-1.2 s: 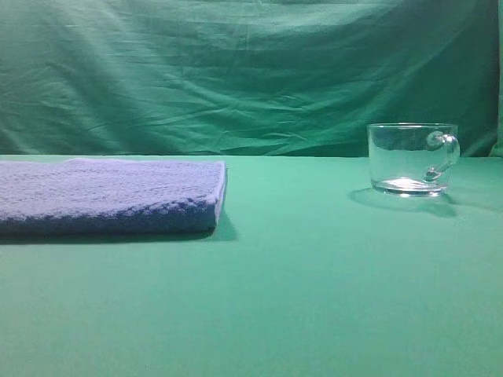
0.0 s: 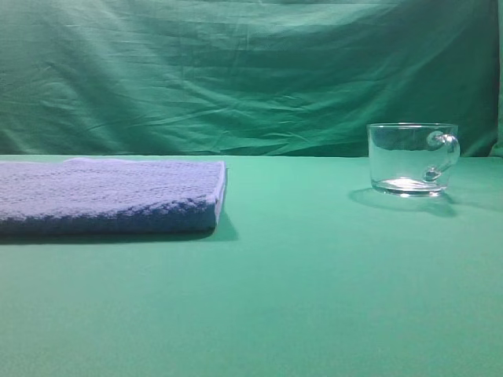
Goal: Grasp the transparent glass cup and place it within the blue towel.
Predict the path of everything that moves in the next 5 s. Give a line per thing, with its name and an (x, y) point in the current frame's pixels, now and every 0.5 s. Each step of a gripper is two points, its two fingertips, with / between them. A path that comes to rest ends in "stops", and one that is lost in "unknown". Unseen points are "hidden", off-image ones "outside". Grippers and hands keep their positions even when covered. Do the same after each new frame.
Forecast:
transparent glass cup: (412, 159) (412, 159) (412, 159) (412, 159) (412, 159) (412, 159) (412, 159) (406, 158) (352, 124) (203, 74) (50, 120)
black robot gripper: outside outside outside outside outside outside outside (422, 176)/(456, 175) (377, 139)/(394, 139) (225, 88)/(241, 89) (72, 136)/(91, 136)

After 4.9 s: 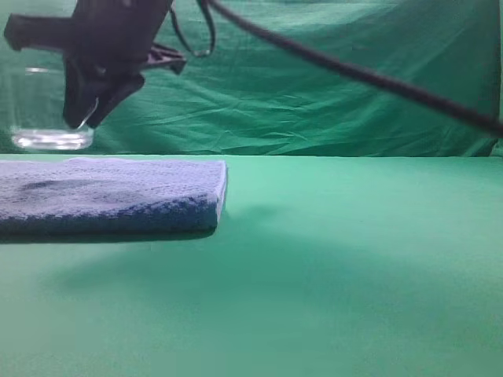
transparent glass cup: (52, 108) (46, 149) stops
black robot gripper: (73, 126)/(92, 126) (69, 154)/(116, 152) outside outside outside outside outside outside outside outside outside

